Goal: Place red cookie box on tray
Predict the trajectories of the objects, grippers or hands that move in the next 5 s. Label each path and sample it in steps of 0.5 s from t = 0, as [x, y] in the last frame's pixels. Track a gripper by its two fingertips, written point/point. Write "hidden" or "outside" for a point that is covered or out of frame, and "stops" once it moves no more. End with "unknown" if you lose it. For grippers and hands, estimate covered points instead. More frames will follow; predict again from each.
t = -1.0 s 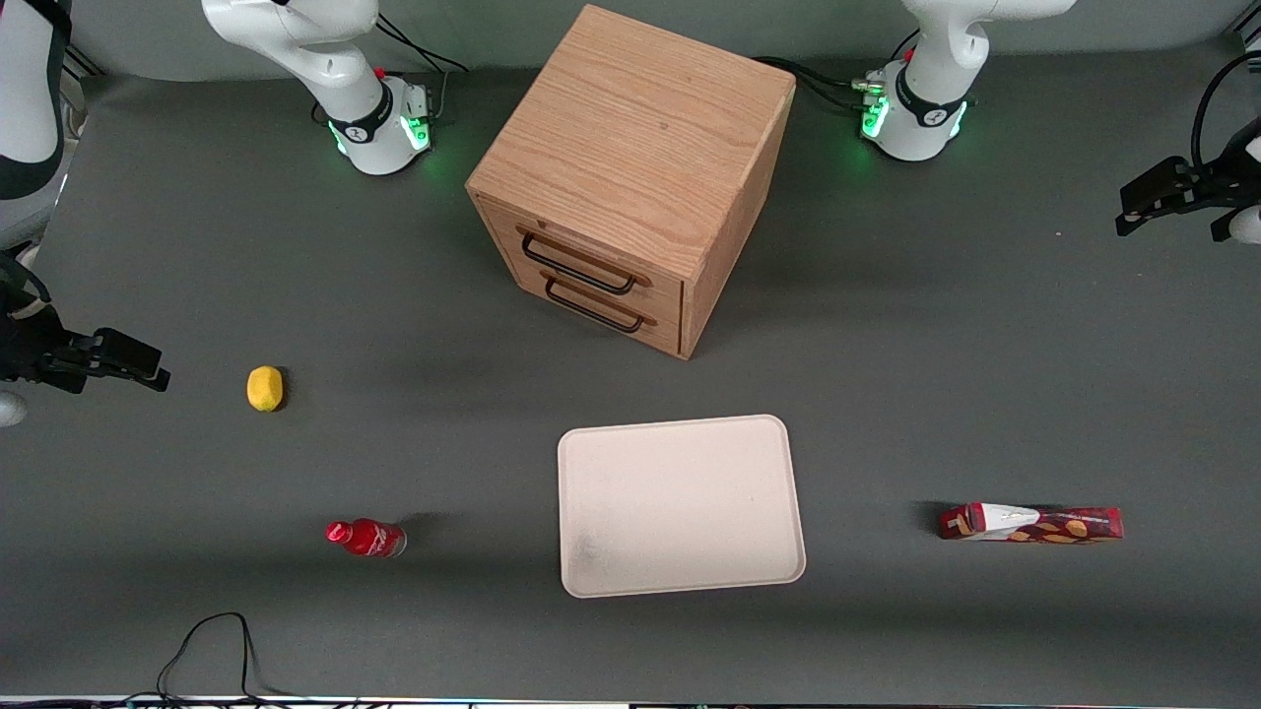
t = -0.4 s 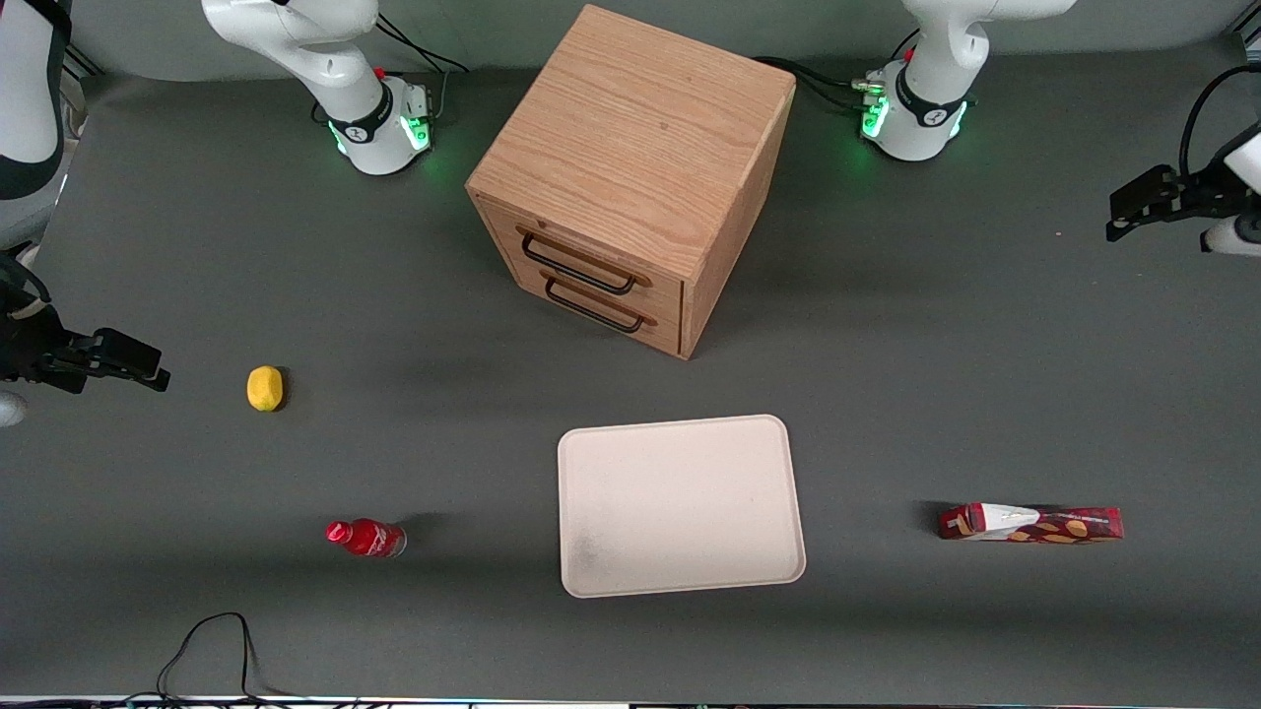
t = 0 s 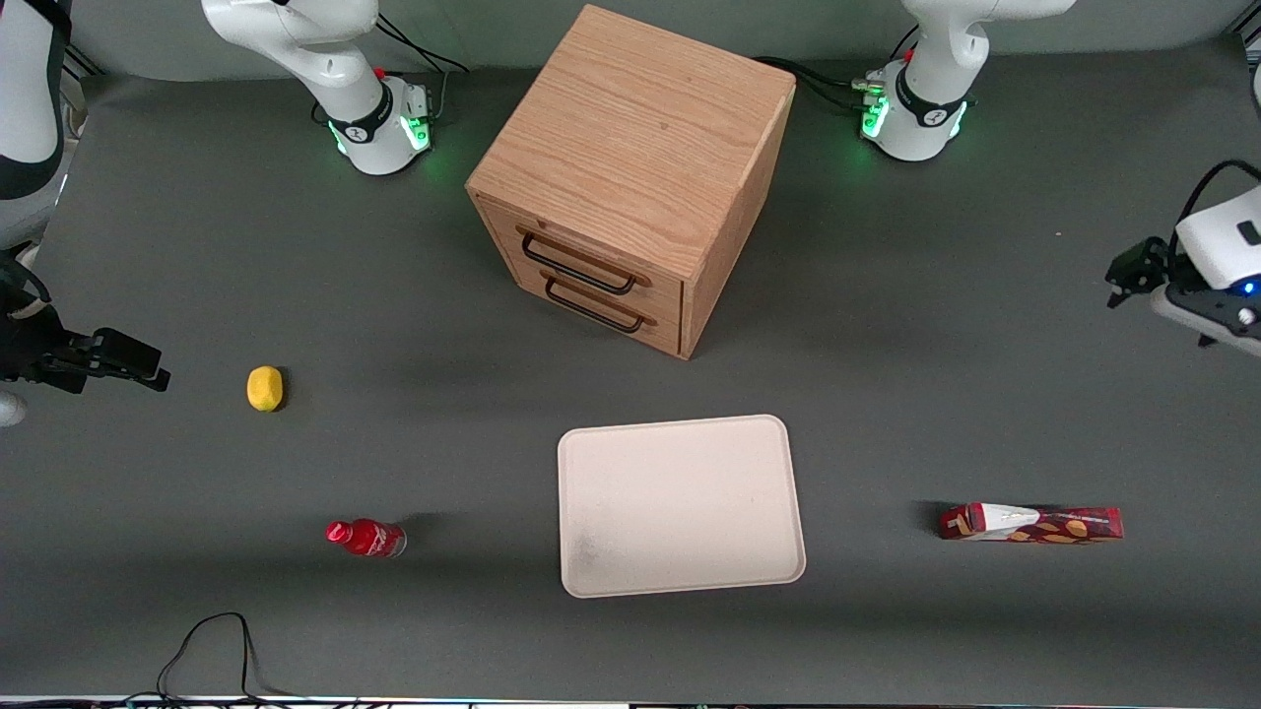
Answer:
red cookie box: [1030, 524] [1030, 524] [1030, 524] [1030, 524] [1030, 524] [1032, 525] [1033, 513] [1022, 465] [892, 440] [787, 473] [780, 489]
gripper: [1111, 302]/[1193, 337] [1101, 381]/[1154, 441] [1067, 443]/[1094, 506] [1044, 478]/[1064, 539] [1019, 492]/[1038, 546] [1020, 520]/[1022, 528] [1036, 524]/[1038, 528] [1047, 471]/[1051, 475] [884, 441]/[890, 442] [779, 480]/[784, 480] [771, 491]/[775, 490]

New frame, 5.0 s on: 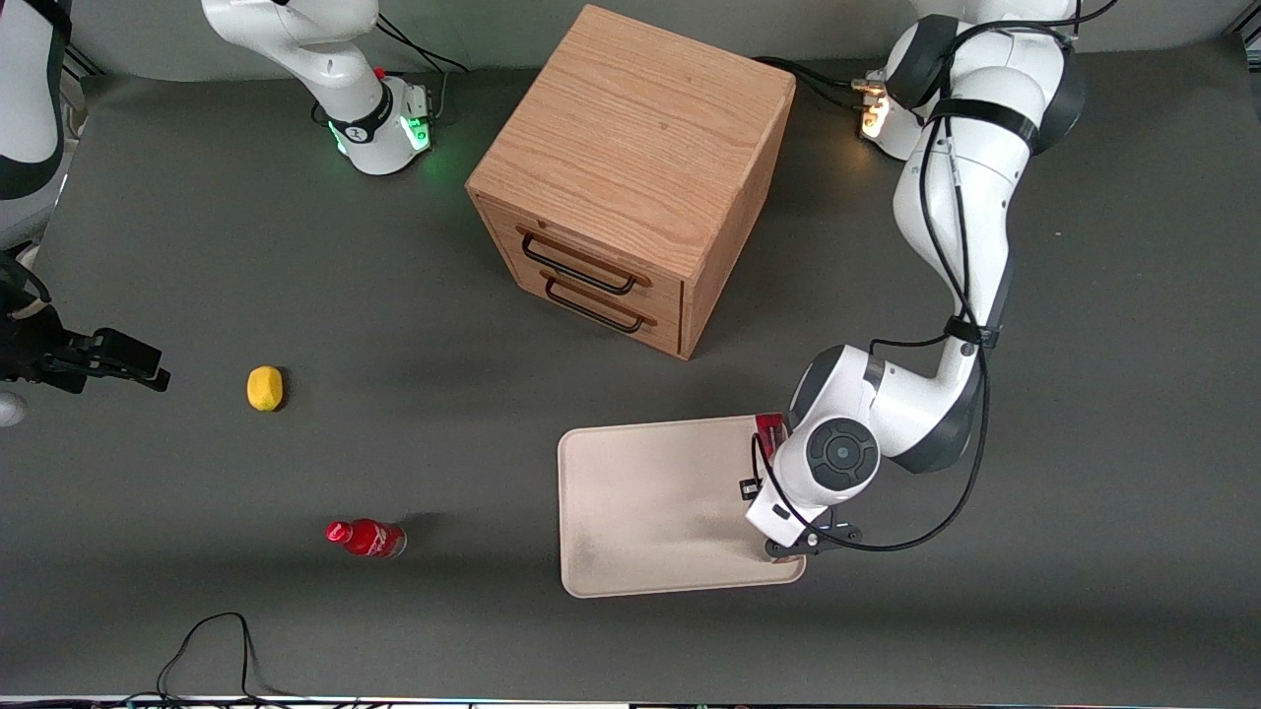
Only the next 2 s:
gripper: [771, 491]/[775, 490] [761, 501]/[786, 497] [780, 505]/[841, 498] [918, 453]/[991, 442] [1039, 324]/[1119, 315]

